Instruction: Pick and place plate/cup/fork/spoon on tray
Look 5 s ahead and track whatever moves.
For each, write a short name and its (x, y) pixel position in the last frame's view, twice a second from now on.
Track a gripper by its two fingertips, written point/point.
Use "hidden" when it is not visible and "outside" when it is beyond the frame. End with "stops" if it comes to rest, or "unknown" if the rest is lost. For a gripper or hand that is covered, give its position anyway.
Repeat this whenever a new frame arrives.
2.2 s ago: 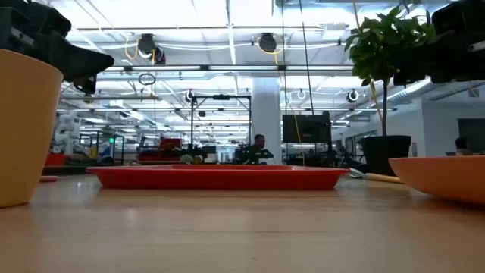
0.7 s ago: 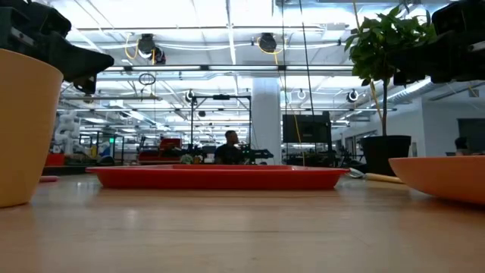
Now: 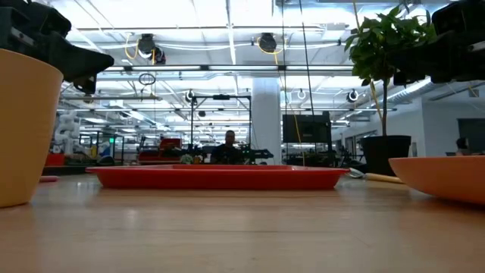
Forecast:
robot's left gripper: (113, 60)/(112, 59) (113, 60)/(112, 59) (108, 3)/(107, 1) outside outside outside outside outside outside outside outside
robot's right gripper: (387, 77)/(387, 77) (387, 77)/(387, 77) (387, 77)/(387, 77) (387, 77)/(387, 77) (384, 65)/(384, 65) (389, 29)/(389, 29) (393, 12)/(393, 12) outside outside (307, 25)/(307, 25) (323, 59)/(323, 59)

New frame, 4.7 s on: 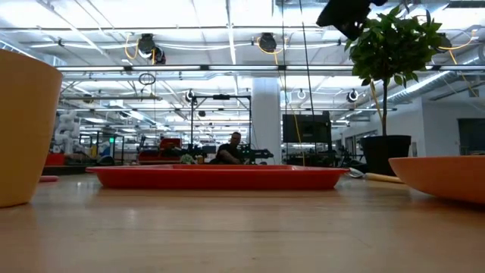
yellow cup: (24, 126) (24, 126) (24, 126) (24, 126) (50, 55) (144, 63) (185, 81) (189, 102) (192, 118) (193, 133) (191, 147)
robot's left gripper: outside outside outside outside outside (156, 22)/(154, 22) (181, 74)/(181, 74) (188, 82)/(188, 82) (193, 102)/(192, 102) (190, 124)/(190, 124) (194, 136)/(194, 136)
robot's right gripper: (316, 37)/(316, 37) (320, 59)/(320, 59) (296, 30)/(296, 30) (295, 27)/(295, 27) (294, 25)/(294, 25) (294, 25)/(294, 25) (295, 27)/(295, 27) (303, 53)/(303, 53) (302, 52)/(302, 52) (305, 48)/(305, 48) (313, 41)/(313, 41)

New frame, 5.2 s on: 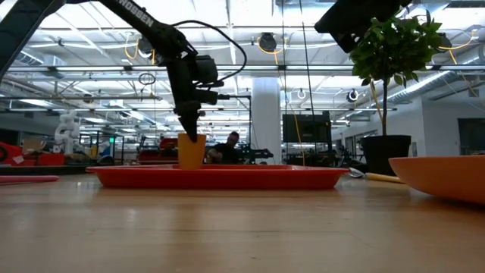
robot's left gripper: (194, 141)/(194, 141) (190, 144)/(190, 144) (190, 143)/(190, 143) (188, 136)/(189, 138) (194, 91)/(195, 90) (199, 39)/(195, 35) (183, 10)/(175, 1) outside outside outside outside
robot's right gripper: (314, 40)/(314, 40) (314, 40)/(314, 40) (314, 40)/(314, 40) (314, 40)/(314, 40) (310, 32)/(310, 32) (311, 31)/(311, 31) (328, 24)/(328, 24) (422, 12)/(422, 12) outside outside outside

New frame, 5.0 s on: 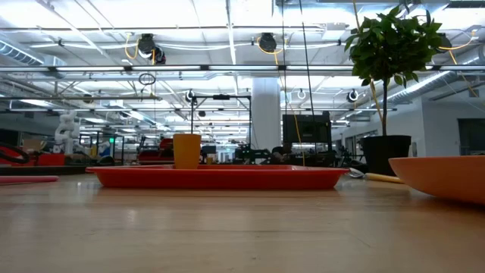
orange plate: (449, 177) (449, 177) (449, 177) (449, 177) (450, 177) (450, 177) (450, 134) (427, 58) (366, 44) (281, 56) (240, 97)
robot's left gripper: outside outside outside outside outside outside outside outside outside (179, 25)/(177, 26) (157, 19)/(157, 16)
robot's right gripper: outside outside outside outside outside outside outside outside (421, 20)/(420, 20) (306, 38)/(306, 38) (250, 94)/(250, 94)

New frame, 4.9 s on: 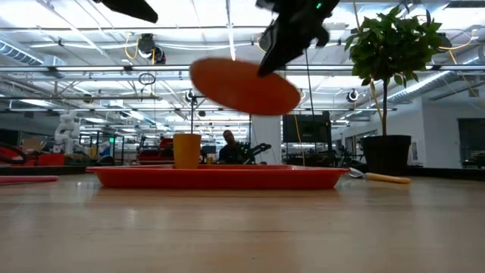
orange plate: (245, 86) (223, 141) (215, 152) (215, 152) (213, 156) (211, 165) stops
robot's left gripper: (159, 20)/(159, 18) (157, 18)/(157, 16) (157, 18)/(157, 16) (158, 18)/(157, 16) (158, 18)/(157, 16) (158, 18)/(157, 16) (157, 22)/(158, 17) (103, 97)/(111, 95) (24, 130)/(37, 133) outside/(4, 150) outside
robot's right gripper: (258, 80)/(258, 80) (237, 140)/(237, 140) (230, 154)/(230, 154) (229, 153)/(229, 153) (228, 153)/(228, 152) (229, 154)/(228, 151) (252, 115)/(250, 114) (302, 95)/(298, 93) (300, 36)/(298, 33) (303, 38)/(300, 36) (314, 23)/(309, 21)

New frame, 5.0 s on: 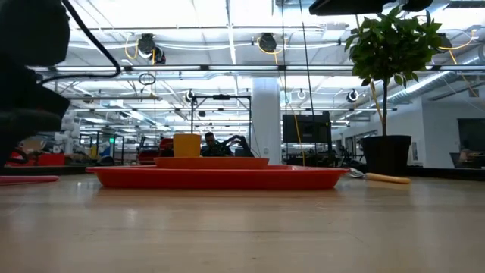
pink-handled fork: (23, 180) (28, 180) (31, 169) (93, 120) (161, 83) (197, 109) (209, 140) (211, 155) (213, 165) (214, 174) (214, 174)
robot's left gripper: outside outside outside (67, 121)/(68, 122) (161, 89)/(161, 90) (203, 107)/(203, 108) (204, 147)/(203, 148) (213, 166)/(212, 167) (214, 168)/(213, 169) (215, 166)/(213, 170) (223, 148)/(221, 150)
robot's right gripper: (314, 23)/(309, 21) (317, 18)/(312, 17) (317, 19)/(312, 17) (319, 23)/(314, 22) (323, 33)/(318, 34) (327, 49)/(322, 49) (328, 50)/(323, 49) (327, 49)/(322, 48) (328, 49)/(322, 49) (328, 50)/(323, 50) (325, 66)/(323, 65)

